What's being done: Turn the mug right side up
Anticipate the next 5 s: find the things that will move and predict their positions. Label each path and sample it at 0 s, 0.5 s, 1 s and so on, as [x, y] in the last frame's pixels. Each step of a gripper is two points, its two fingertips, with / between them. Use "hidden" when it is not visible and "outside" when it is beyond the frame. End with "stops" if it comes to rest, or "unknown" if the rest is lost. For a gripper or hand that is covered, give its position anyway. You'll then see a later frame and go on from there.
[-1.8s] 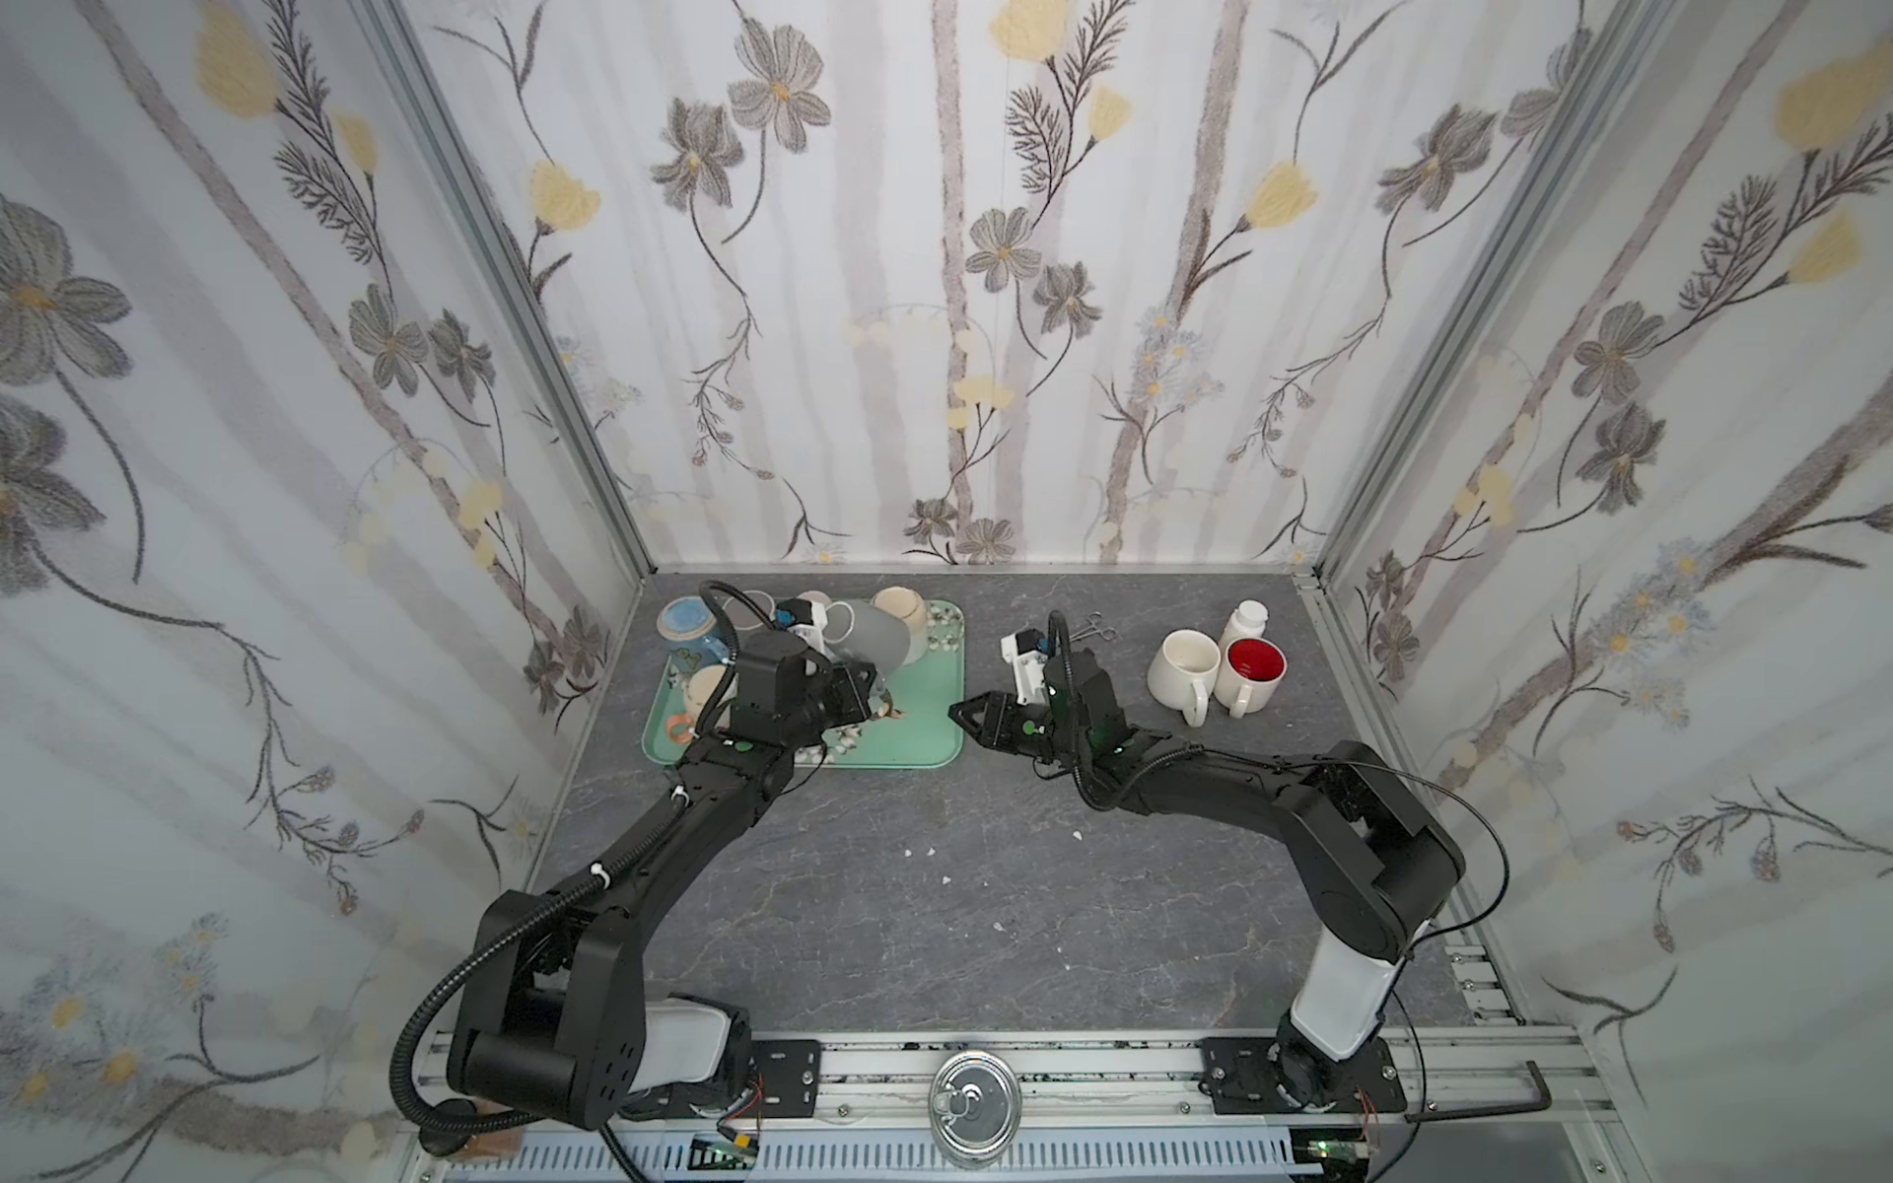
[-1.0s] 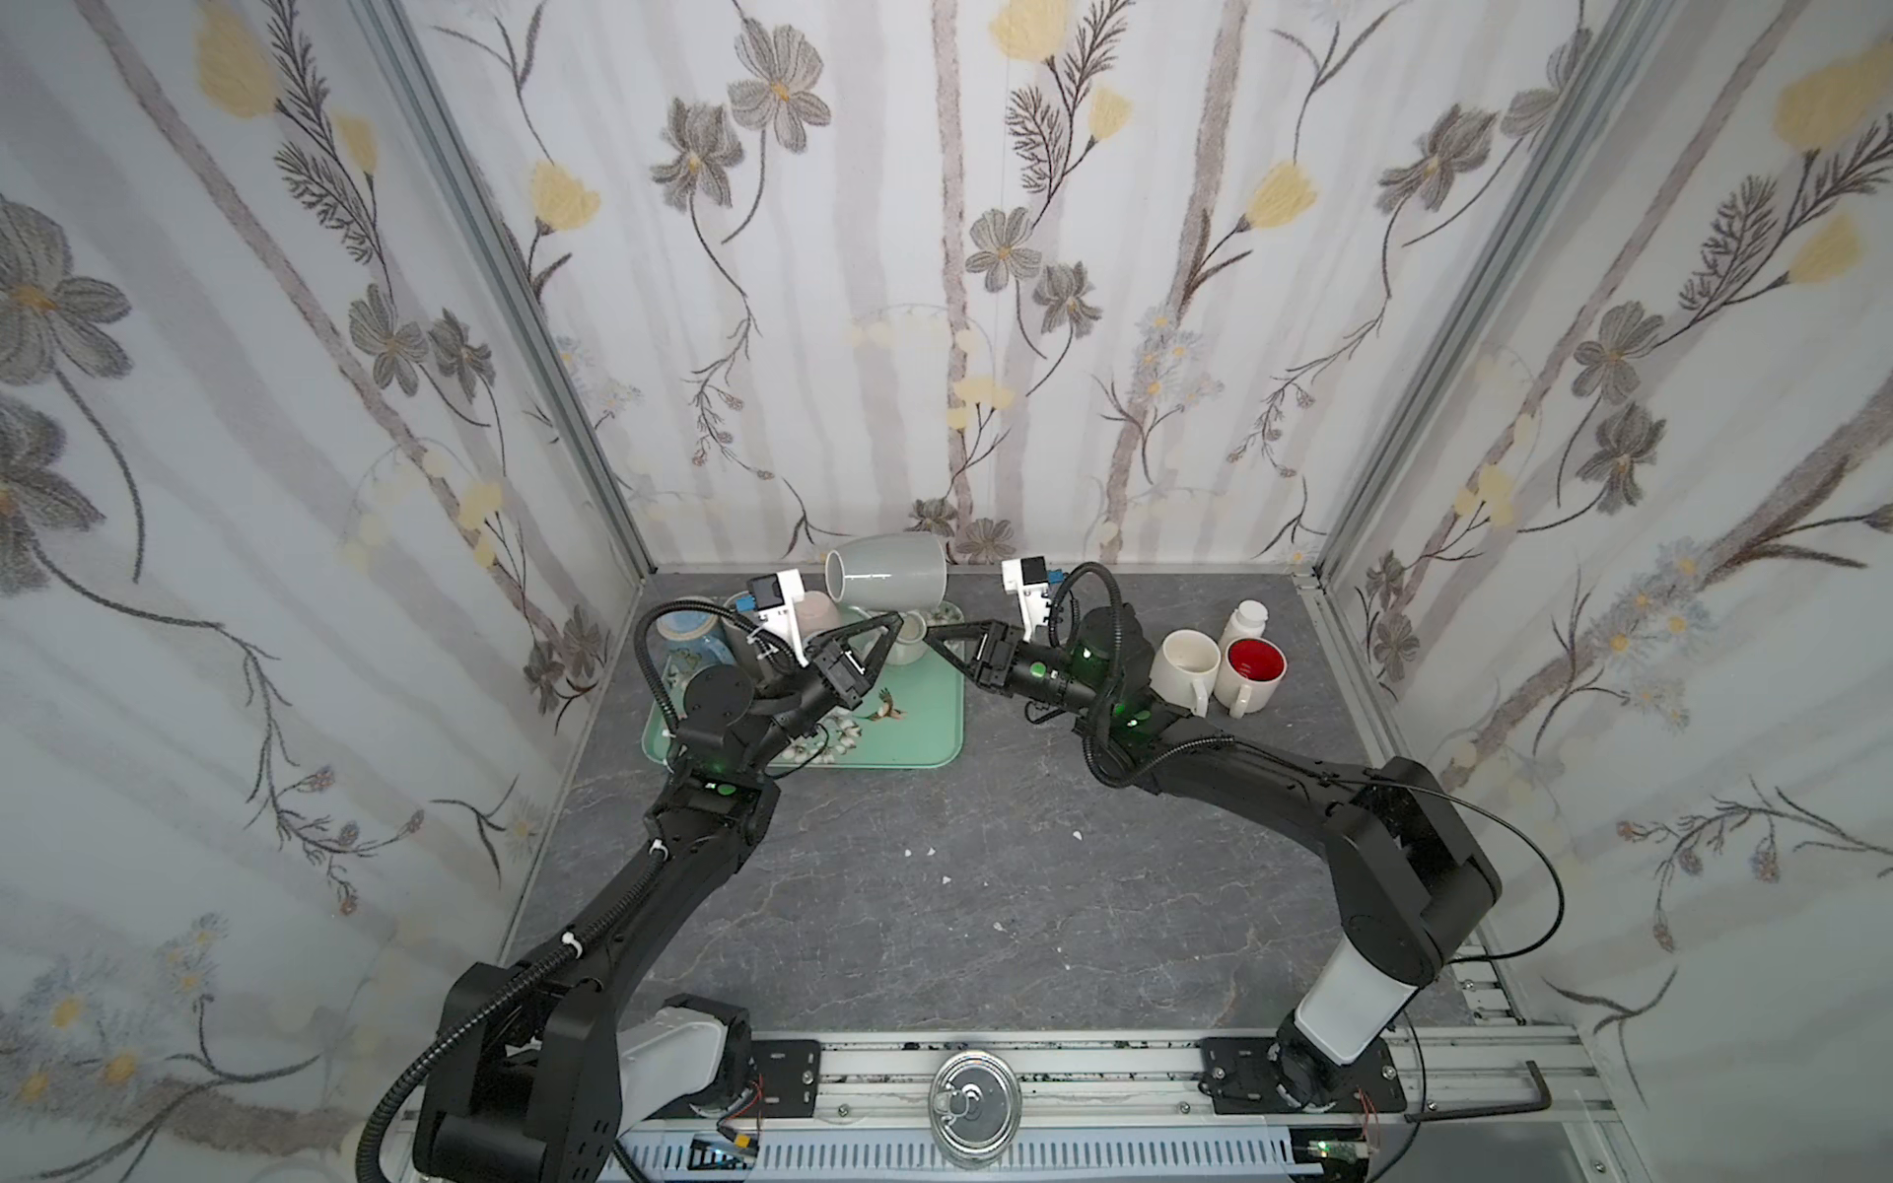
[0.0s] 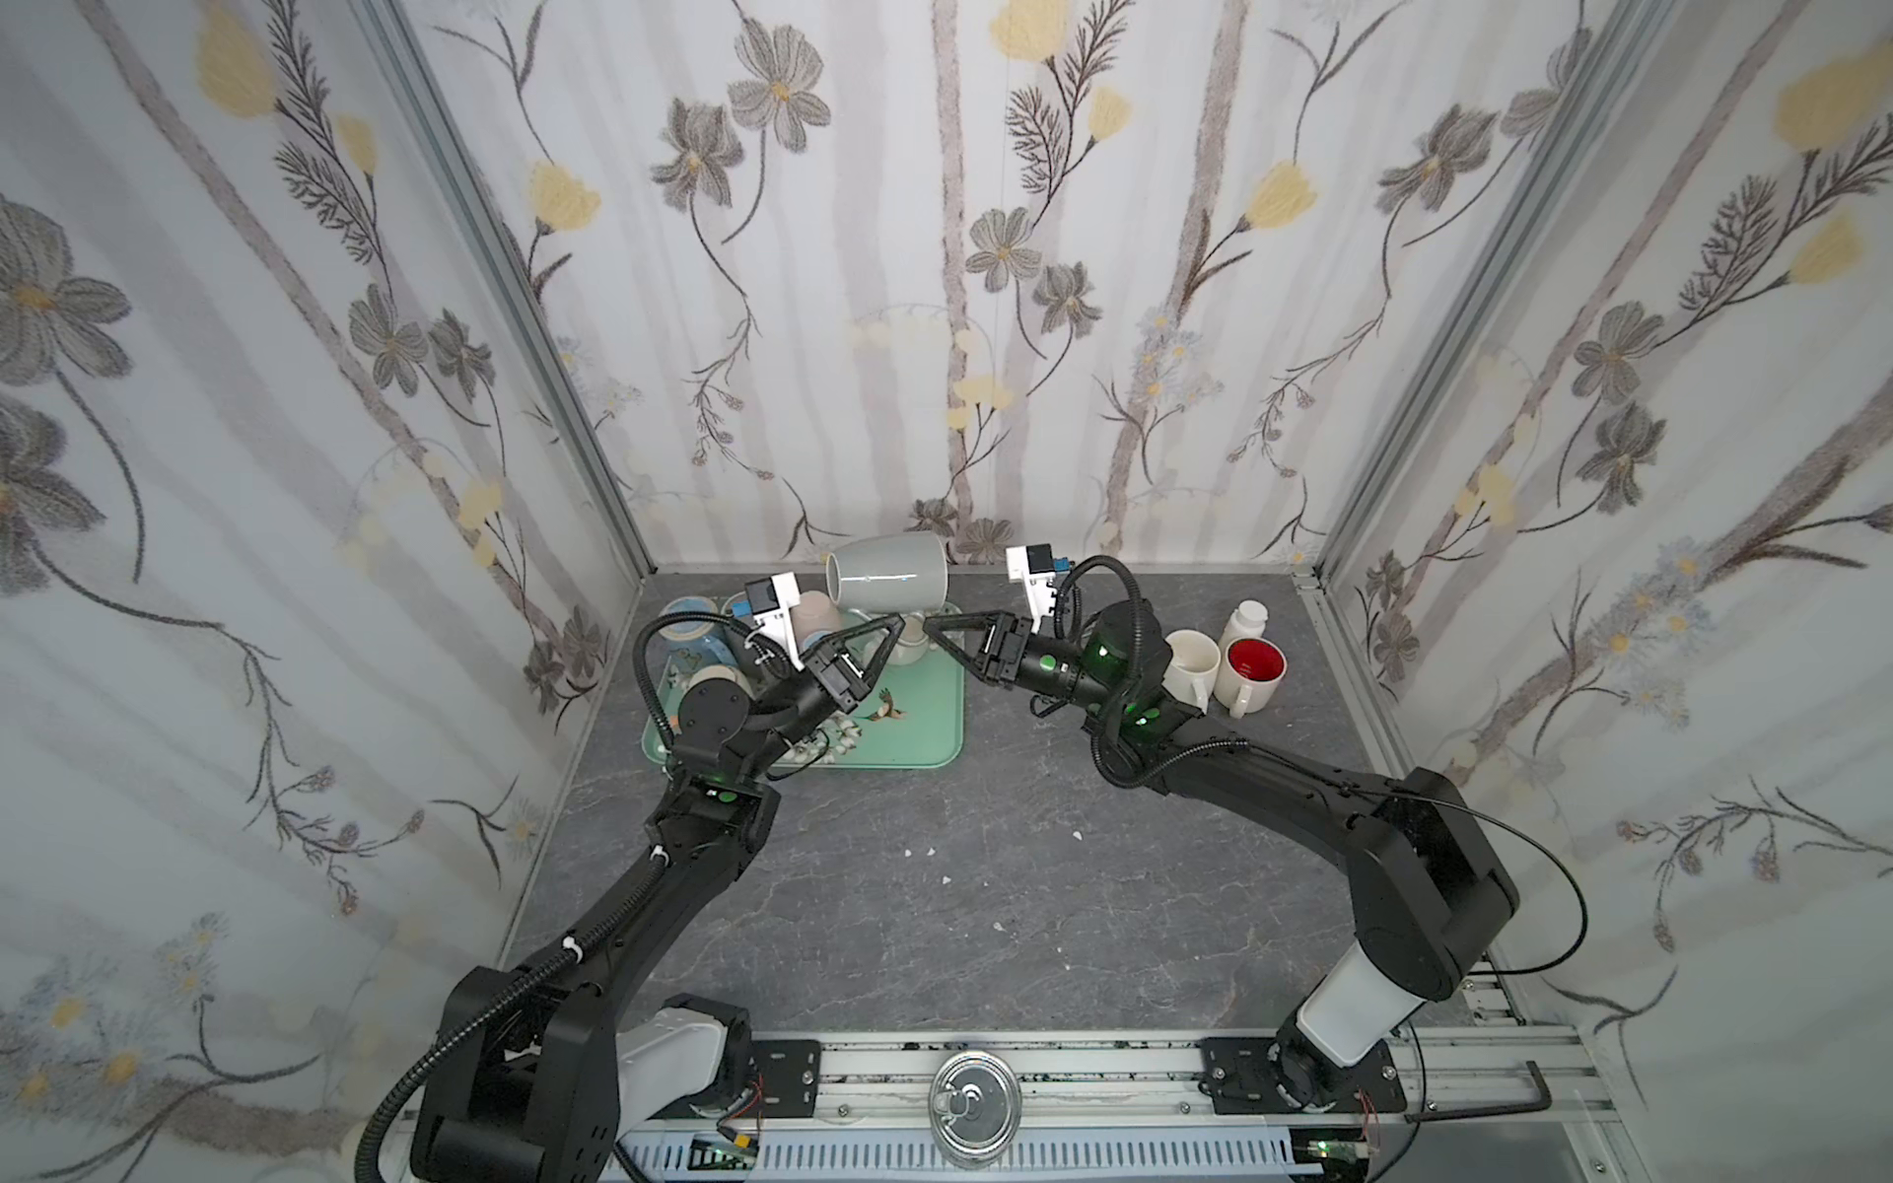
grey mug: [890, 577] [903, 577] [913, 580] [923, 589] [926, 591] [958, 589] [1028, 628] [1089, 648] [1119, 661] [1133, 668] [1133, 668]
left gripper: [899, 615]/[905, 624] [910, 617]/[916, 626] [919, 622]/[925, 631] [929, 633]/[935, 642] [932, 636]/[941, 648] [923, 636]/[929, 648] [966, 676]/[966, 691] [1007, 709]/[1007, 727] [999, 719]/[999, 737] stops
right gripper: [926, 615]/[926, 630] [920, 615]/[920, 632] [924, 620]/[922, 638] [935, 630]/[932, 642] [943, 636]/[941, 648] [964, 627]/[964, 639] [1024, 664]/[1023, 676] [1078, 684]/[1072, 696] [1098, 686]/[1092, 698] [1113, 686]/[1106, 698] [1116, 683]/[1107, 696]

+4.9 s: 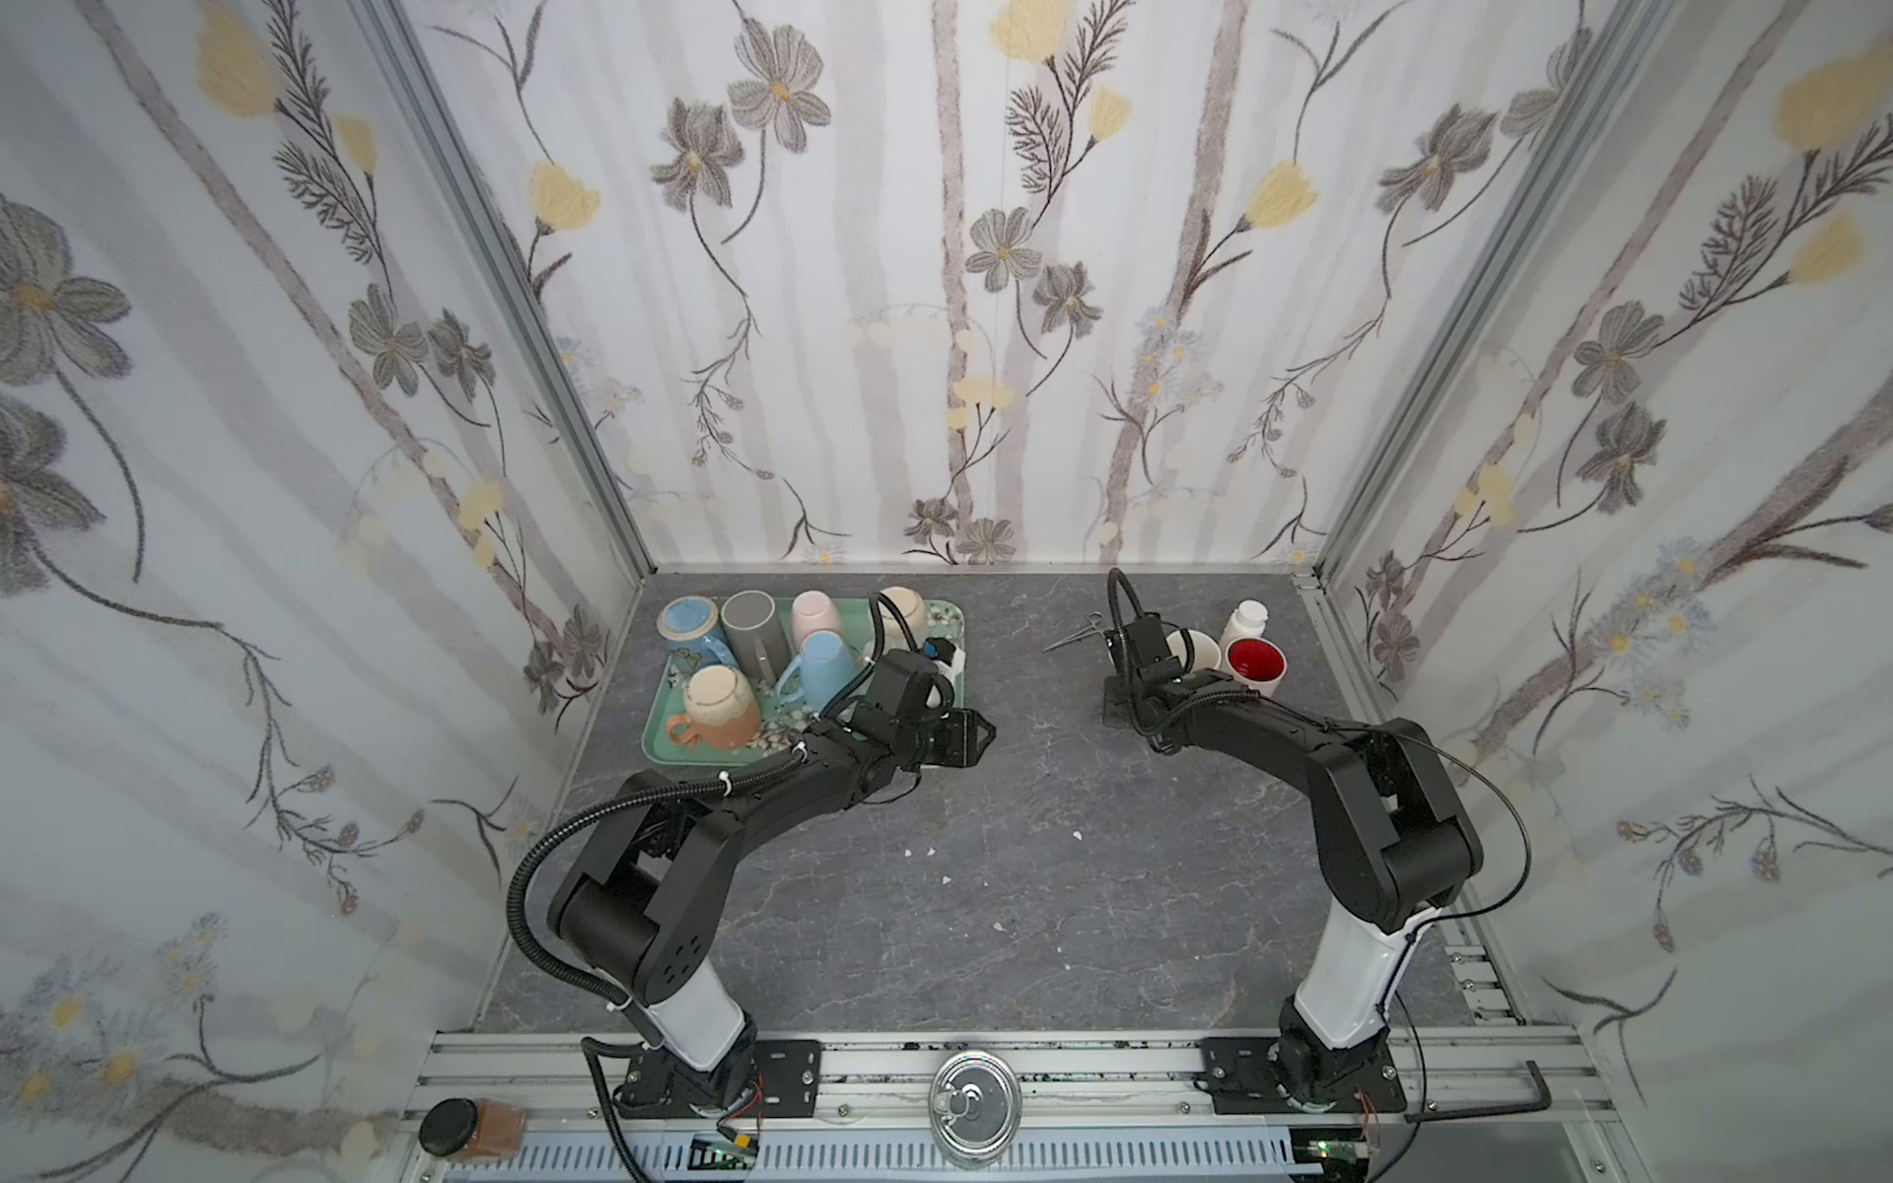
left gripper: [991, 722]/[991, 739] [974, 704]/[974, 722] [890, 654]/[887, 671] [831, 626]/[831, 647] [876, 612]/[871, 635] [902, 619]/[894, 642] [925, 630]/[911, 653] [935, 633]/[920, 657] [932, 630]/[917, 654] [935, 636]/[923, 657] [929, 650]/[917, 666]
right gripper: [1115, 686]/[1106, 698] [1118, 671]/[1109, 688] [1118, 662]/[1109, 683] [1076, 697]/[1070, 718] [1075, 723]/[1069, 744] [1077, 728]/[1071, 748] stops

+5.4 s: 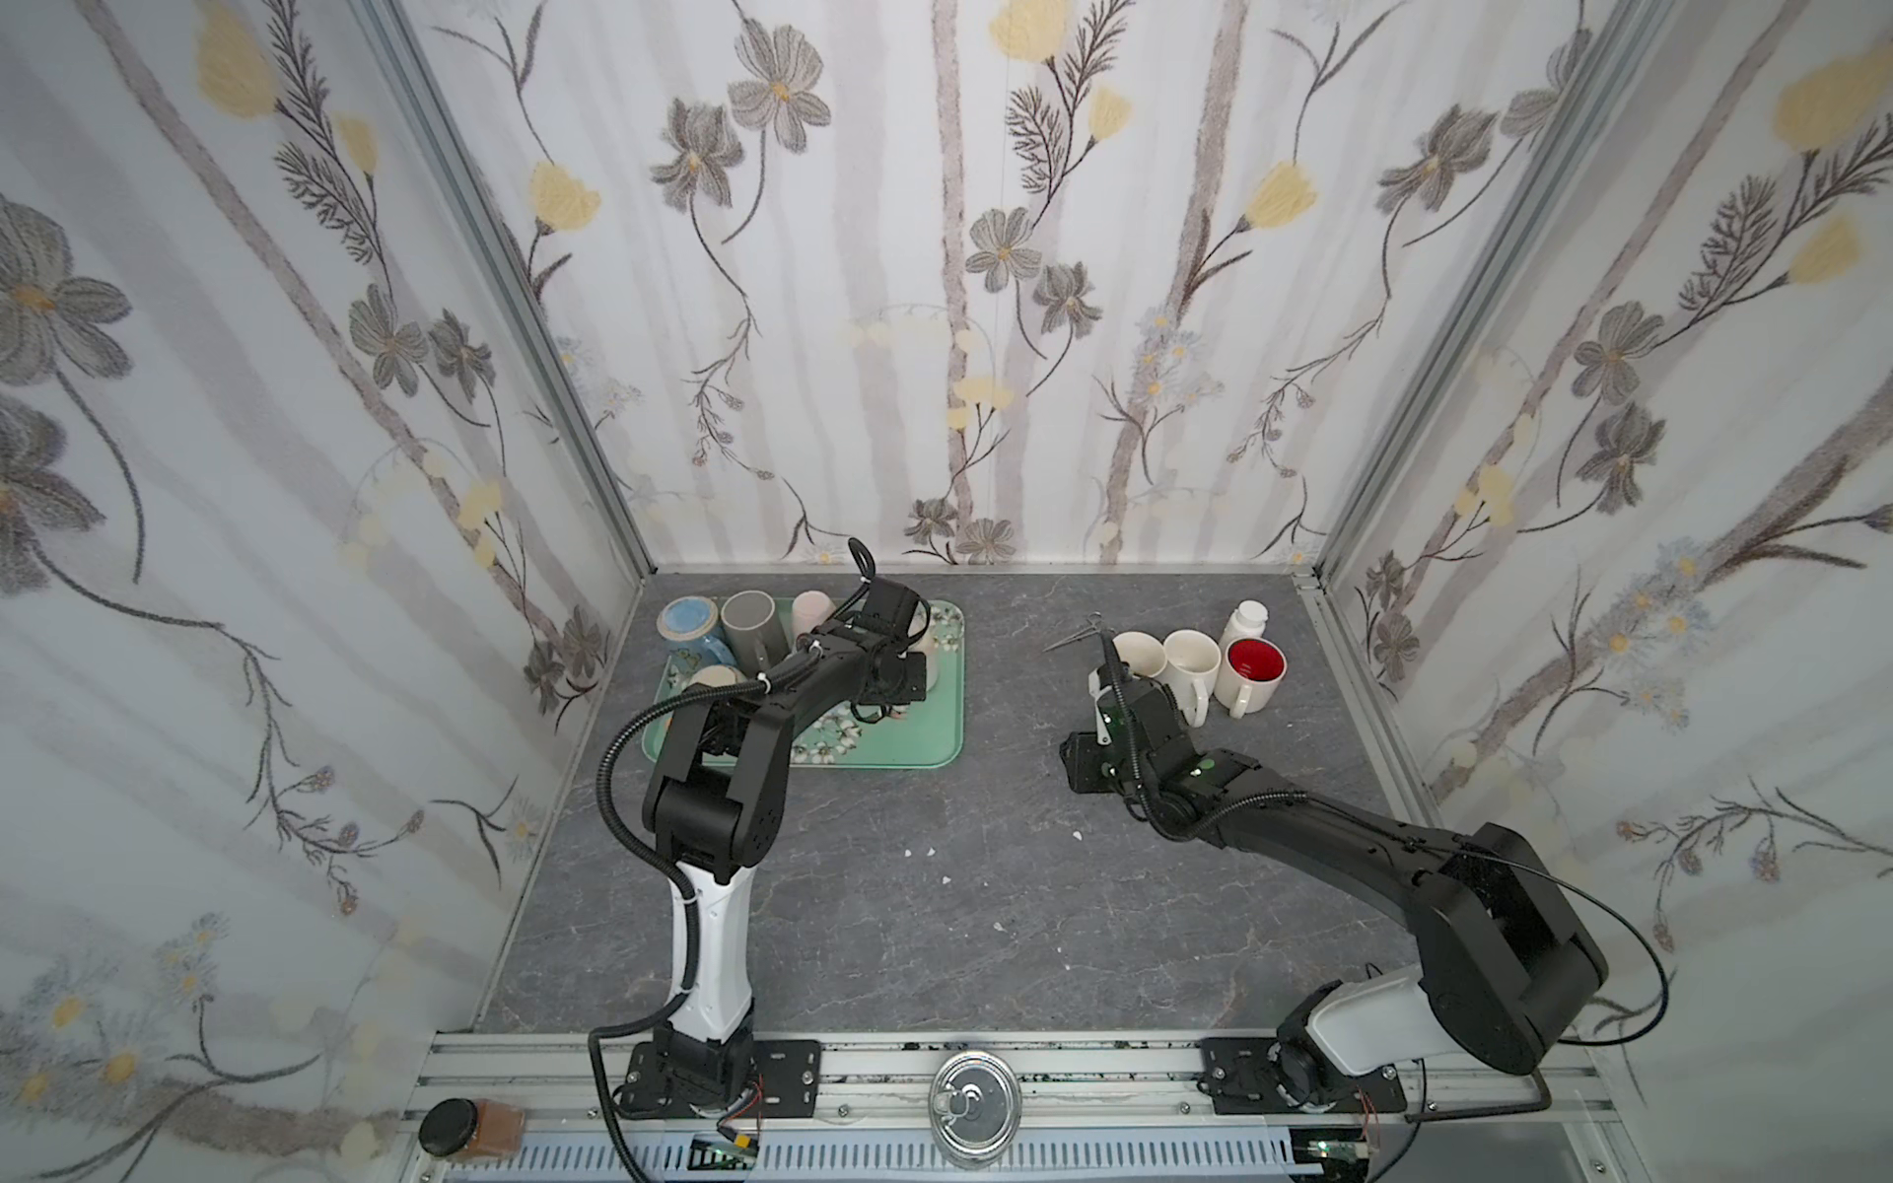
cream mug: [902, 630] [917, 636] [925, 632] [932, 614] [945, 599] [959, 591] [972, 583] [988, 586] [1004, 589] [1034, 600] [1074, 642]
left gripper: [920, 665]/[911, 677] [924, 668]/[917, 679] [928, 663]/[923, 675] [937, 650]/[936, 660] [950, 639]/[950, 648] [963, 635]/[963, 644] [975, 630]/[975, 639] [986, 638]/[986, 647] [996, 648]/[996, 656] [1001, 656]/[1001, 666] [997, 666]/[997, 678]
right gripper: [1068, 742]/[1062, 760] [1040, 736]/[1036, 754] [1010, 719]/[1009, 735] [990, 690]/[990, 703] [983, 668]/[983, 680] [980, 655]/[980, 669] [976, 643]/[976, 657] [992, 646]/[992, 659] [1009, 651]/[1009, 661] [1038, 660]/[1038, 669] [1076, 692]/[1074, 702]

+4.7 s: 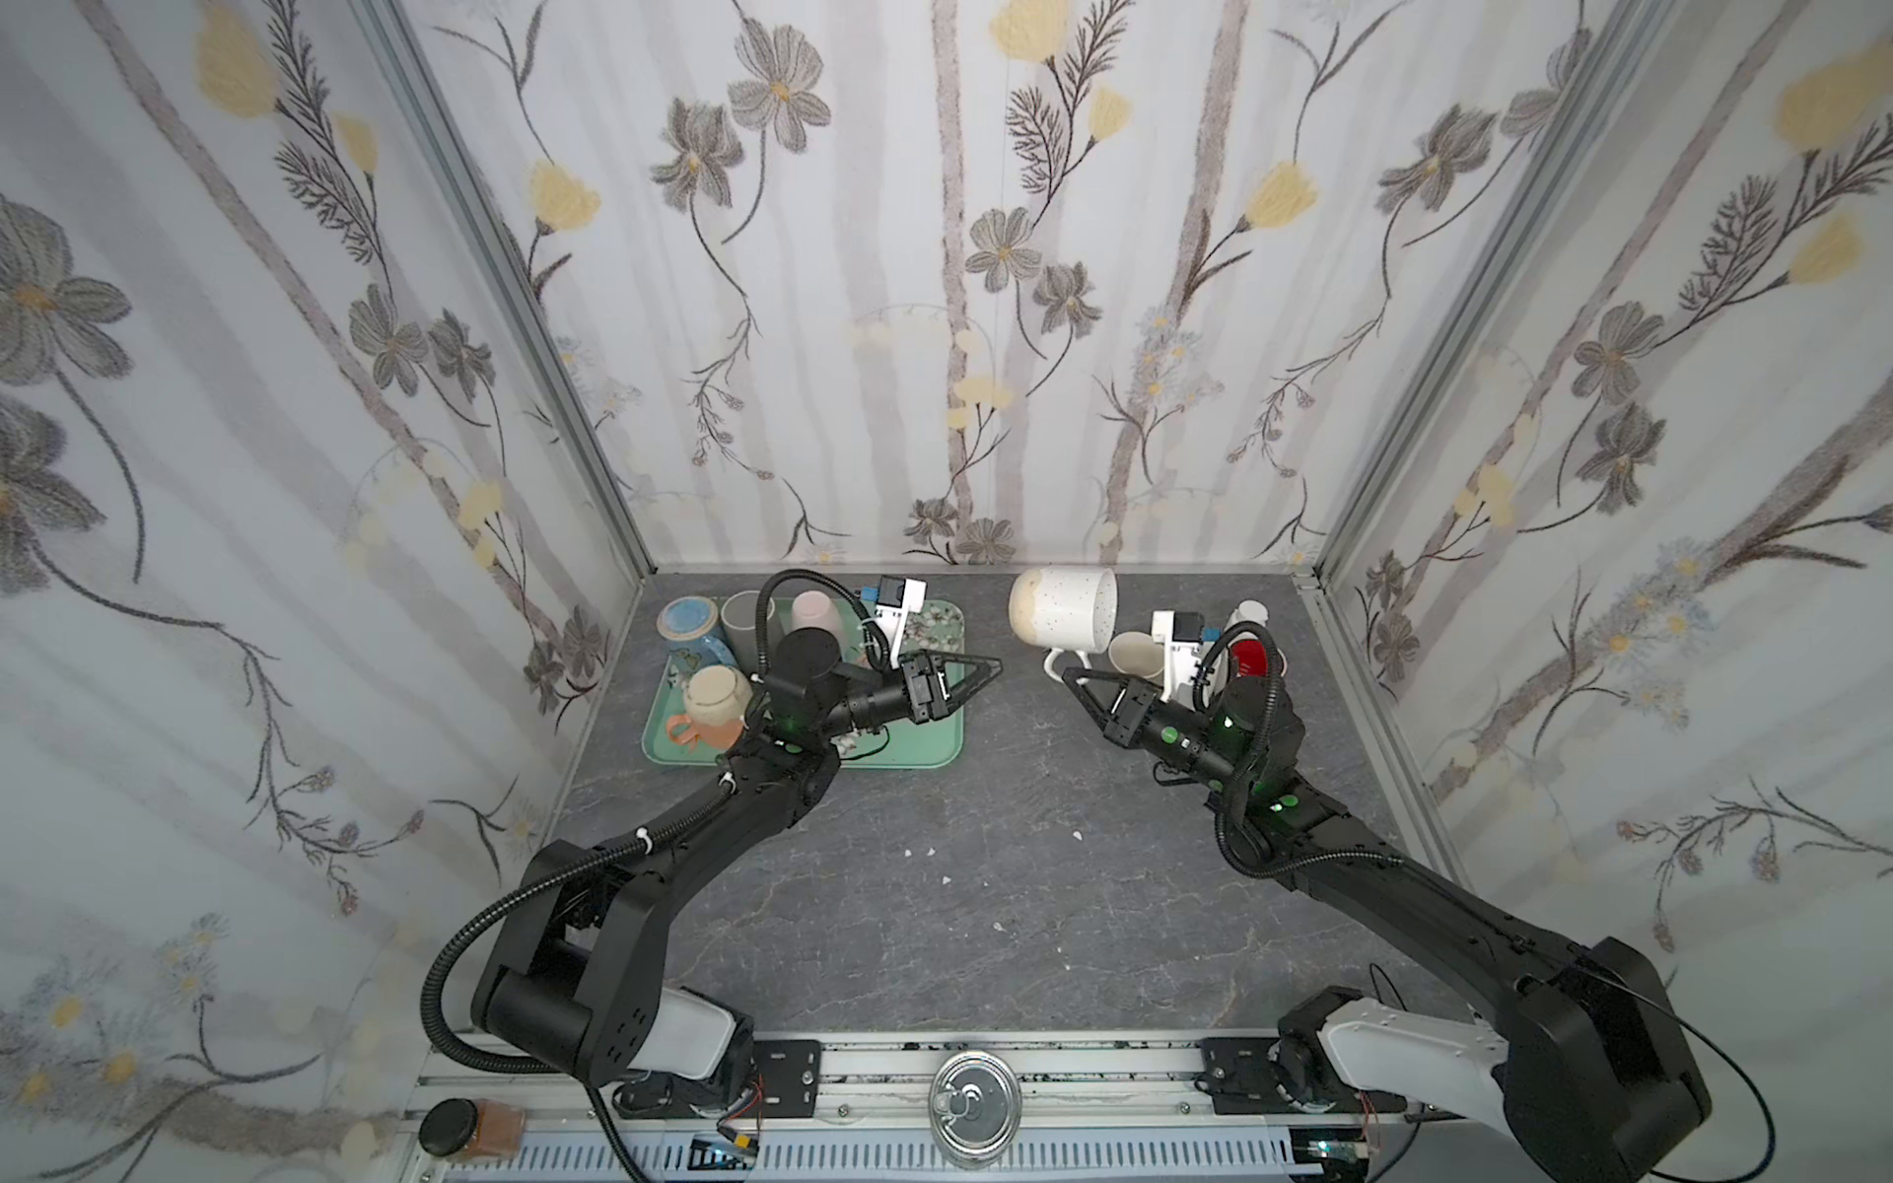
cream mug: [1062, 612] [1085, 668] stops
left gripper: [1000, 660]/[1000, 671] [994, 671]/[994, 683] [970, 674]/[970, 686] [959, 678]/[959, 690] [948, 681]/[948, 693] [937, 678]/[937, 690] [898, 660]/[898, 674] [816, 668]/[816, 686] [789, 669]/[791, 687] [814, 646]/[813, 663] [834, 642]/[832, 658]
right gripper: [1062, 668]/[1062, 677] [1088, 713]/[1085, 725] [1077, 716]/[1071, 728] [1070, 717]/[1063, 729] [1063, 711]/[1054, 723] [1056, 699]/[1047, 716] [1055, 685]/[1046, 705] [1039, 695]/[1032, 715] [993, 713]/[990, 731] stops

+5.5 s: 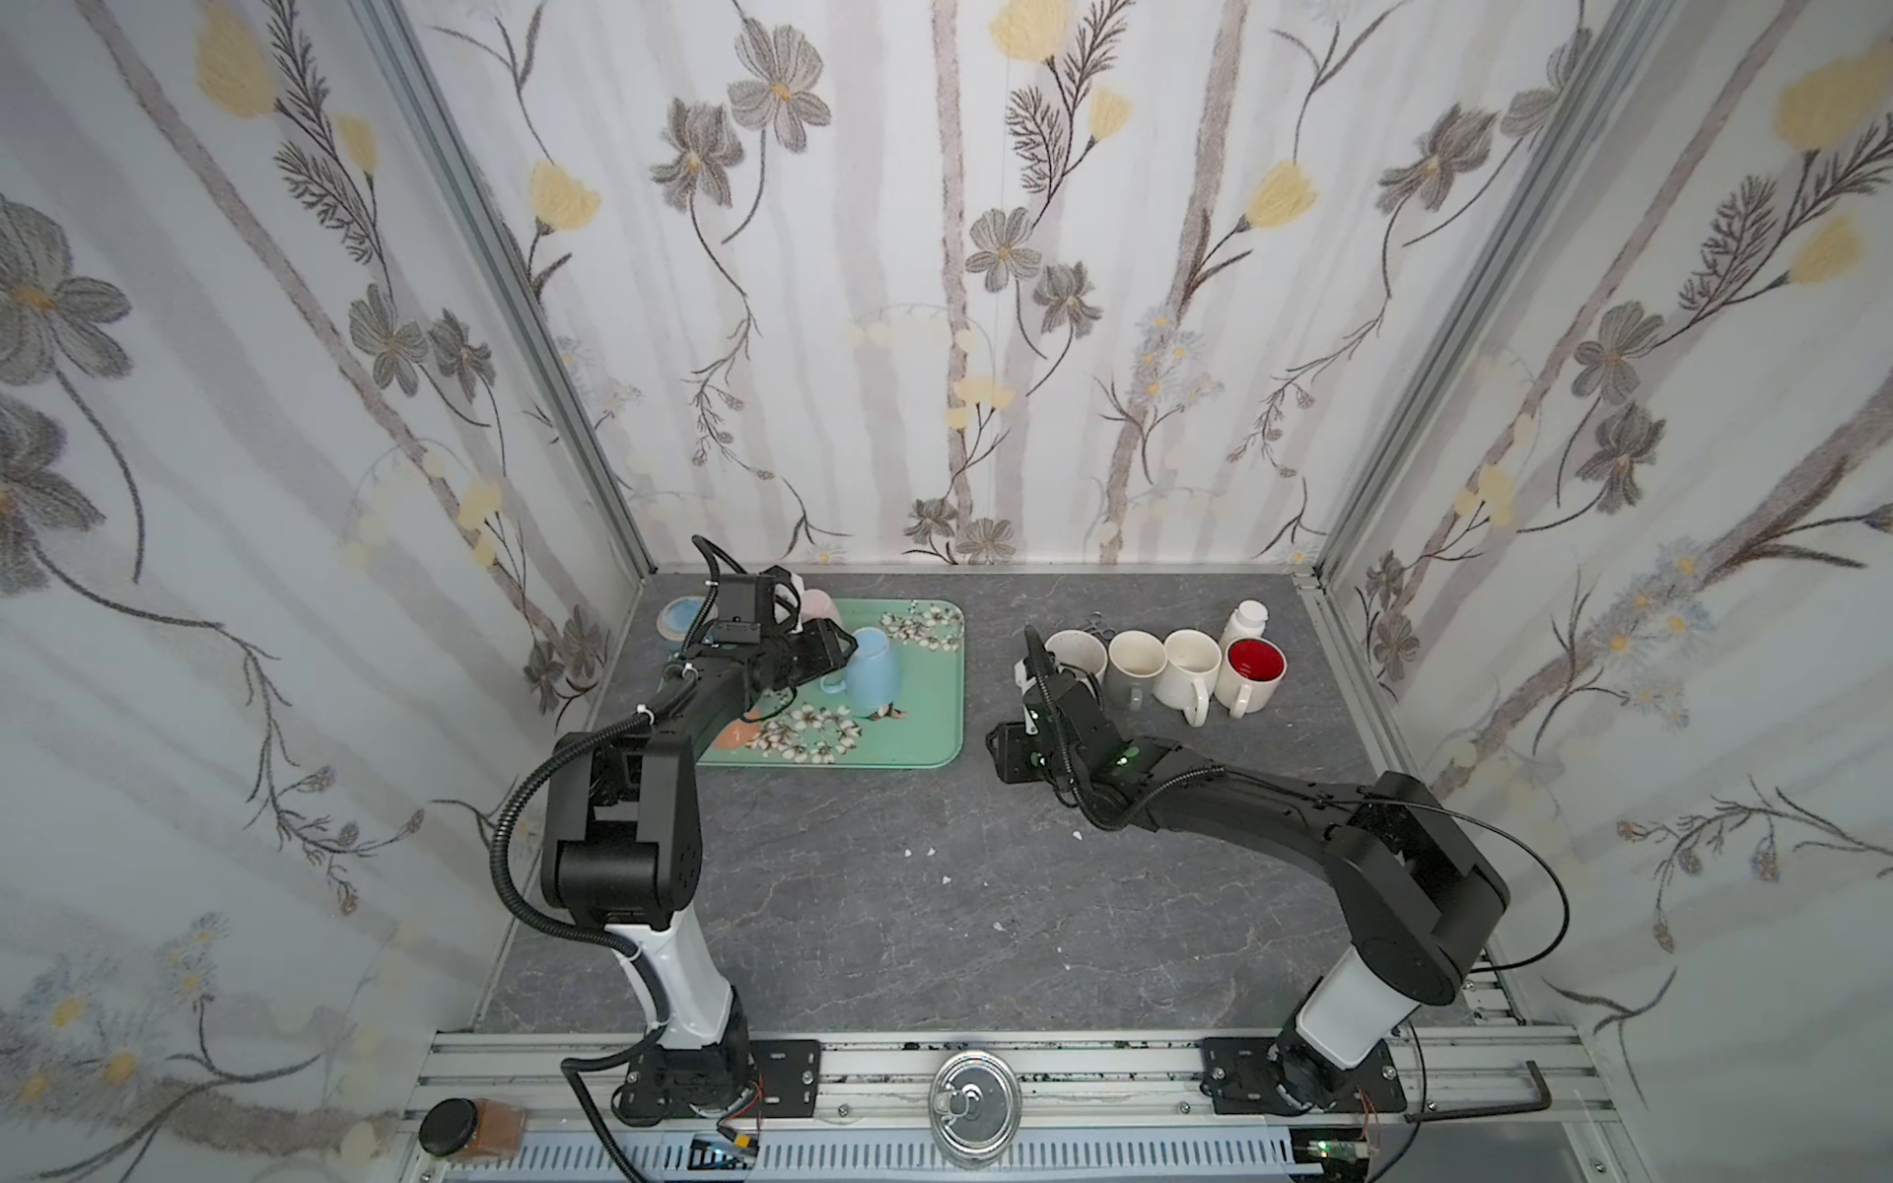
light blue mug: [867, 671] [885, 681] [897, 686] [898, 686] [894, 697] [889, 700] [886, 689] [884, 676] [882, 665] [896, 634] [911, 587]
left gripper: [855, 639]/[852, 654] [879, 657]/[876, 670] [893, 667]/[890, 679] [893, 664]/[890, 676] [895, 686]/[892, 697] [895, 702]/[891, 715] [893, 704]/[887, 719] [893, 700]/[887, 714] [891, 691]/[885, 703] [897, 663]/[894, 675] [909, 621]/[910, 631]
right gripper: [994, 731]/[991, 748] [994, 731]/[991, 748] [984, 736]/[981, 754] [959, 751]/[956, 769] [934, 743]/[930, 761] [922, 732]/[921, 749] [931, 735]/[928, 752] [946, 735]/[944, 753] [969, 731]/[968, 749] [973, 704]/[973, 720] [966, 667]/[966, 682]

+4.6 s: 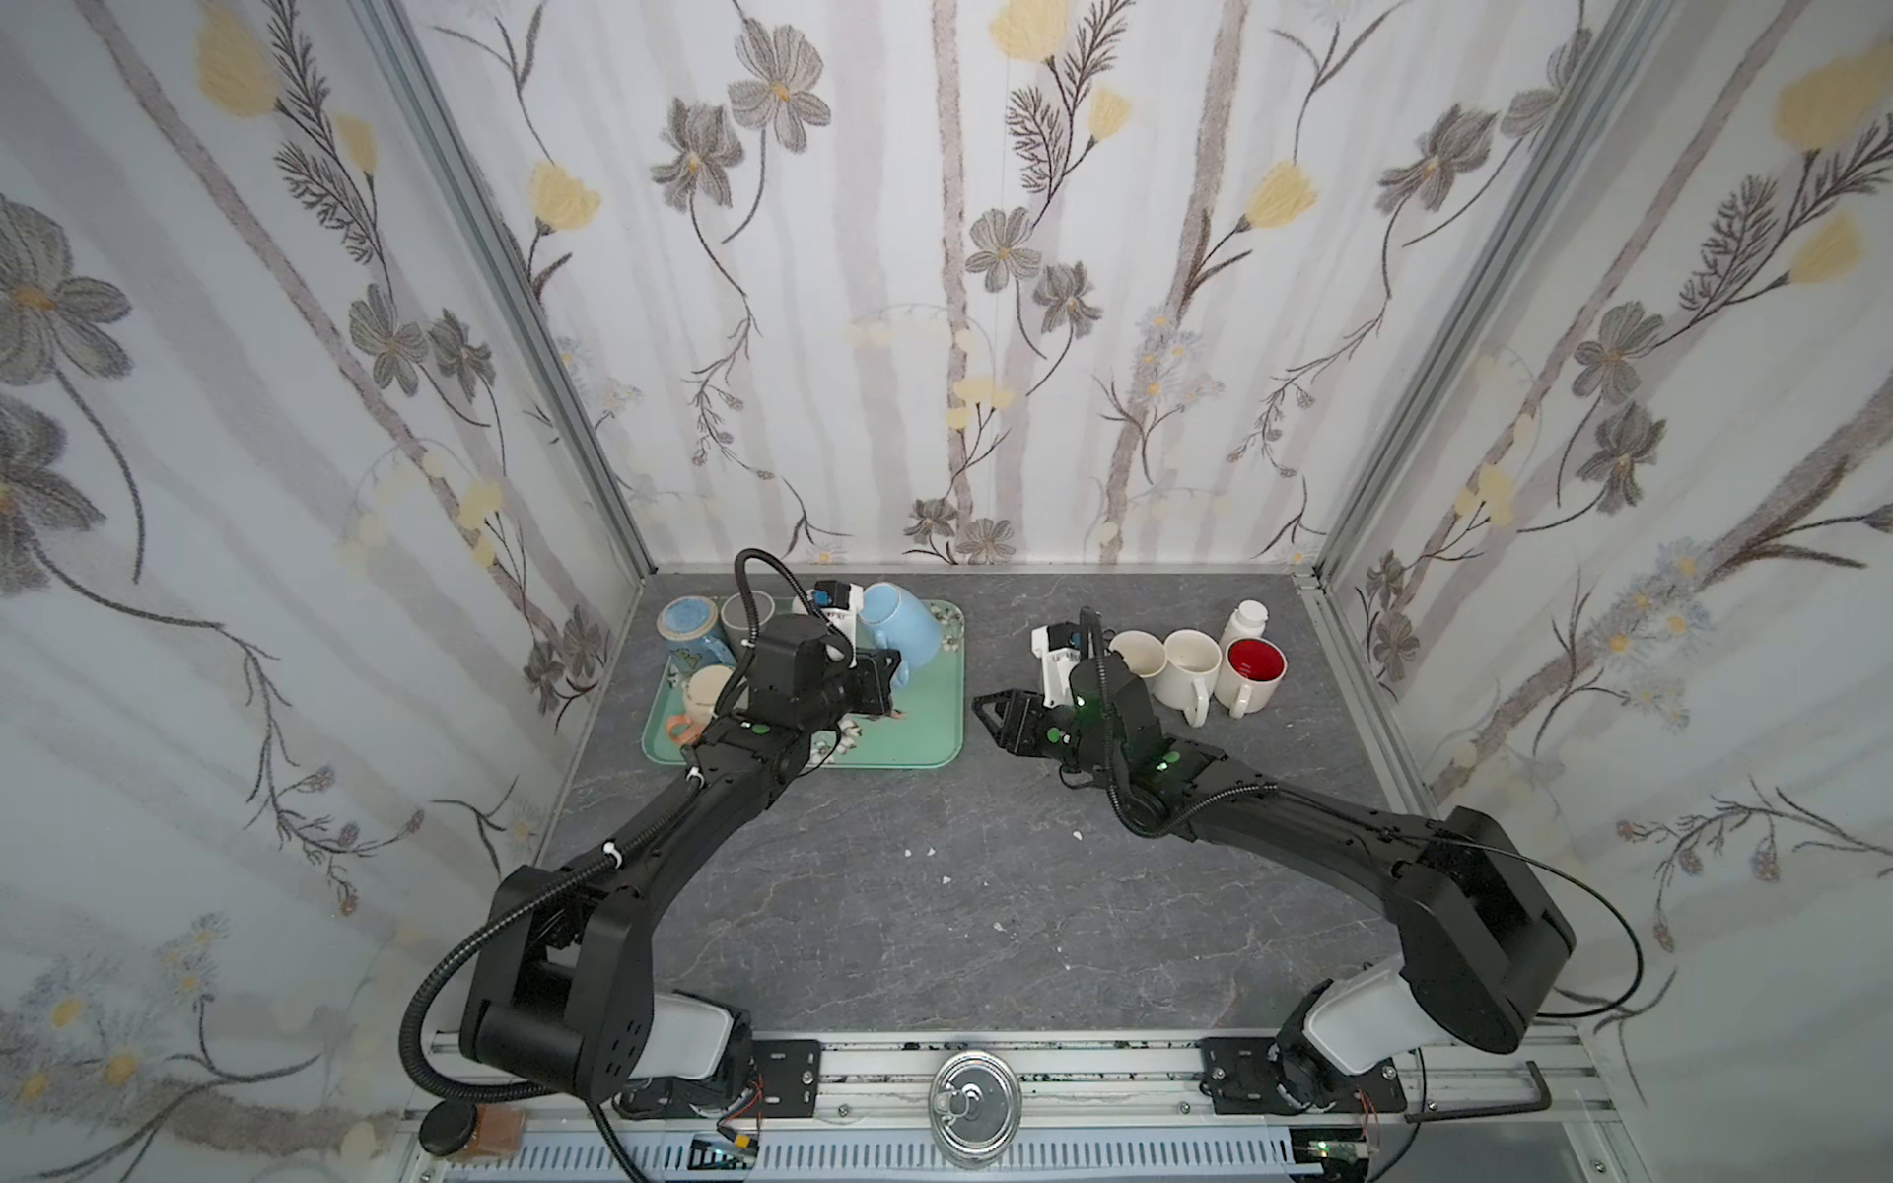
light blue mug: [899, 627] [914, 577] [923, 571] [932, 565] [936, 565] [939, 571] [953, 573] [999, 595] [1039, 670] [1080, 745] [1072, 743]
left gripper: [899, 657]/[896, 668] [911, 612]/[914, 621] [920, 608]/[923, 616] [928, 603]/[932, 612] [930, 604]/[935, 613] [938, 612]/[942, 622] [941, 615]/[946, 630] [941, 630]/[946, 644] [941, 645]/[945, 658] [941, 660]/[943, 671] [933, 660]/[936, 671]
right gripper: [973, 698]/[973, 713] [964, 660]/[964, 674] [952, 632]/[952, 647] [940, 606]/[940, 620] [935, 603]/[935, 617] [942, 609]/[942, 621] [958, 610]/[958, 622] [999, 631]/[999, 643] [1041, 709]/[1038, 721] [1083, 787]/[1077, 799] [1072, 781]/[1064, 793]

